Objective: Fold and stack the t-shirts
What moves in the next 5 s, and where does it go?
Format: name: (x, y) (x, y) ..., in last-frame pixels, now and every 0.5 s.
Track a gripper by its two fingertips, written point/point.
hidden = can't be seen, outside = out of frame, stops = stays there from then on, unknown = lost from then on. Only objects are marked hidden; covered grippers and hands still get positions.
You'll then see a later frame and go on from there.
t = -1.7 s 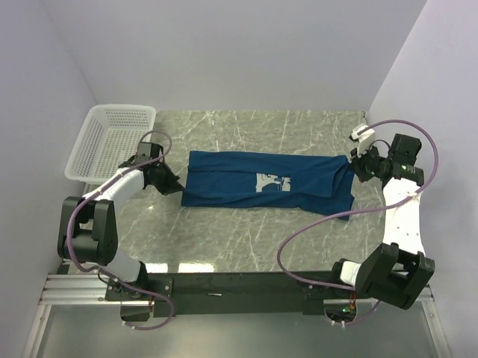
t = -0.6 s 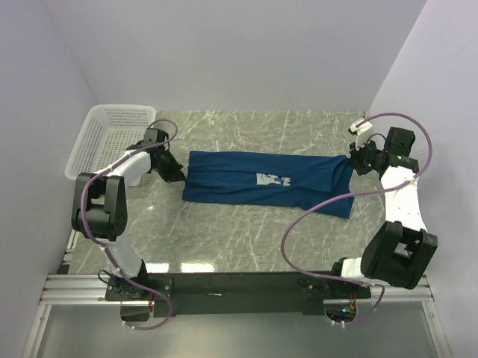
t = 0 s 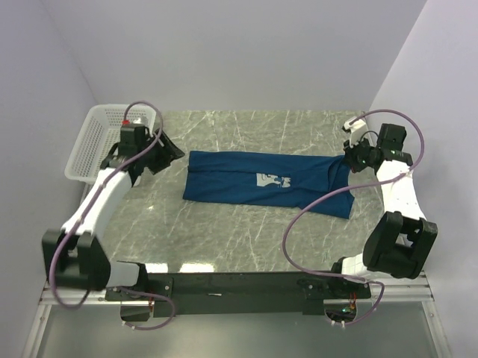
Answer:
robot's left gripper: (171, 164)/(183, 154) (175, 204)/(187, 195) (173, 200)/(184, 192) (174, 201)/(185, 193) (174, 201)/(185, 193) (174, 201)/(185, 193) (176, 201)/(186, 193) (176, 202)/(187, 195) (177, 203)/(187, 195) (177, 204)/(187, 196) (182, 213)/(193, 202)
robot's right gripper: (343, 160)/(343, 160) (337, 157)/(337, 157) (336, 152)/(336, 152) (328, 145)/(328, 145) (324, 144)/(324, 144) (324, 143)/(336, 139) (314, 175)/(322, 177) (315, 176)/(321, 179) (312, 164)/(313, 164) (298, 155)/(304, 158) (356, 186)/(368, 187)

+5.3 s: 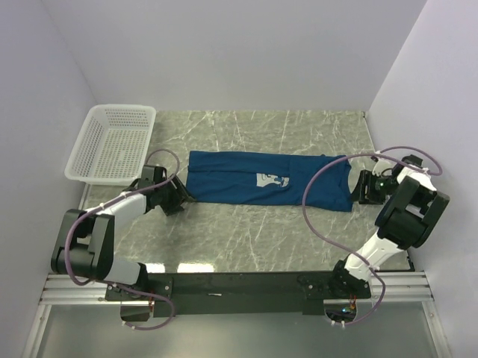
blue t-shirt: (270, 180) (270, 180) (269, 180) (270, 186) (272, 192) (272, 192) (272, 192) (269, 190) (250, 180) (231, 172) (231, 172)
robot's left gripper: (184, 209)/(195, 199) (186, 199)/(193, 191) (187, 198)/(187, 197) (185, 211)/(185, 211) (186, 230)/(194, 221) (216, 162)/(230, 163) (253, 159)/(263, 166) (264, 164)/(270, 169) (259, 160)/(259, 160) (214, 151)/(220, 149) (151, 135)/(171, 128)
robot's right gripper: (348, 199)/(359, 201) (339, 202)/(346, 205) (342, 205)/(342, 205) (354, 193)/(354, 193) (361, 195)/(371, 196) (321, 200)/(329, 193) (306, 218)/(311, 198) (311, 215)/(315, 195) (311, 214)/(315, 195) (303, 219)/(305, 199) (237, 234)/(228, 211)

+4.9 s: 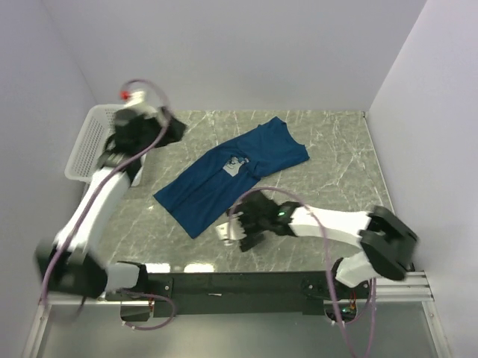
blue t-shirt: (231, 172) (231, 172) (234, 178) (247, 201) (249, 204) (252, 207) (249, 205) (241, 199) (234, 193) stops
robot's left gripper: (167, 133)/(186, 128) (135, 180)/(156, 171) (142, 187)/(161, 179) (173, 185)/(187, 177) (226, 159)/(240, 154) (239, 153)/(249, 151) (242, 151)/(242, 151) (204, 146)/(205, 145) (173, 136)/(191, 132) (178, 184)/(195, 206) (193, 211)/(199, 231)
robot's right gripper: (245, 236)/(236, 214) (215, 220)/(210, 205) (223, 227)/(223, 227) (268, 257)/(267, 256) (291, 224)/(302, 199) (303, 187)/(323, 177) (301, 191)/(321, 181) (300, 193)/(319, 183) (281, 251)/(274, 227) (274, 266)/(263, 249) (264, 252)/(263, 251)

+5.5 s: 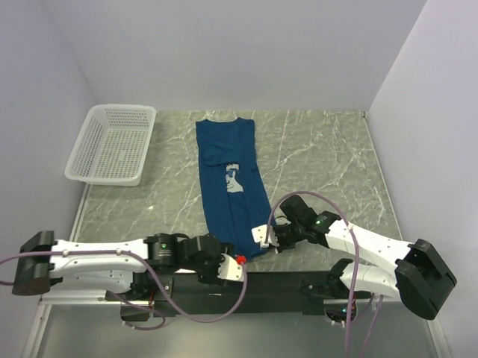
blue t-shirt: (233, 189) (233, 189) (233, 186) (232, 177) (232, 170) (231, 166) stops
robot's left gripper: (225, 255)/(222, 275) (228, 254)/(228, 265) (228, 254)/(228, 254) (215, 206)/(215, 206) (215, 170)/(215, 170) (212, 164)/(212, 164) (212, 160)/(213, 162) (191, 137)/(209, 157) (211, 201)/(214, 223) (211, 198)/(213, 208) (210, 202)/(211, 207)
robot's right gripper: (268, 247)/(268, 247) (268, 247)/(268, 247) (268, 239)/(268, 239) (255, 195)/(255, 195) (250, 170)/(250, 170) (248, 161)/(248, 161) (249, 158)/(249, 157) (260, 160)/(267, 151) (263, 204)/(260, 192) (263, 199)/(261, 187) (264, 207)/(261, 193)

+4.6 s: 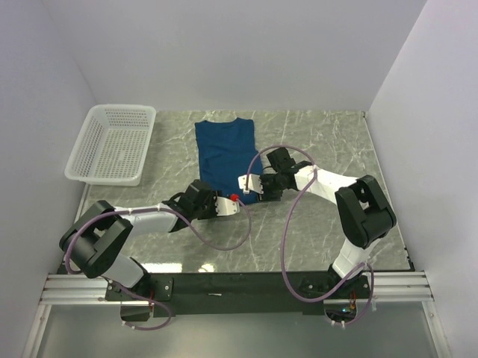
blue t-shirt: (231, 164) (231, 164) (230, 165) (231, 170) (232, 169) (230, 156) (228, 151) (227, 150) (226, 150) (225, 151) (246, 151)
robot's left gripper: (211, 198)/(213, 208) (210, 202)/(211, 207) (211, 205)/(211, 205) (217, 223)/(217, 223) (211, 169)/(211, 169) (204, 141)/(204, 141) (198, 133)/(198, 133) (188, 124)/(199, 131) (155, 103)/(181, 101) (153, 166)/(176, 163) (149, 179)/(171, 176)
robot's right gripper: (263, 200)/(261, 188) (264, 206)/(261, 192) (261, 199)/(261, 198) (269, 212)/(269, 212) (252, 155)/(252, 155) (251, 135)/(251, 135) (244, 124)/(244, 124) (241, 124)/(251, 113) (253, 126)/(268, 121) (243, 151)/(254, 152) (259, 157)/(259, 157)

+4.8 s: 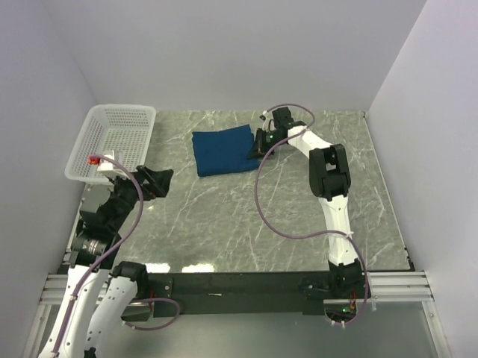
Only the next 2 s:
blue t-shirt: (225, 151) (278, 149) (326, 151) stops
robot's left gripper: (149, 172)/(170, 170) (155, 186)/(174, 184) (158, 191)/(177, 189) (154, 186)/(175, 181) (142, 185)/(166, 177)
robot's right gripper: (249, 158)/(249, 158) (302, 157)/(302, 157) (351, 161)/(372, 158) (337, 157)/(359, 145) (364, 166)/(395, 175)

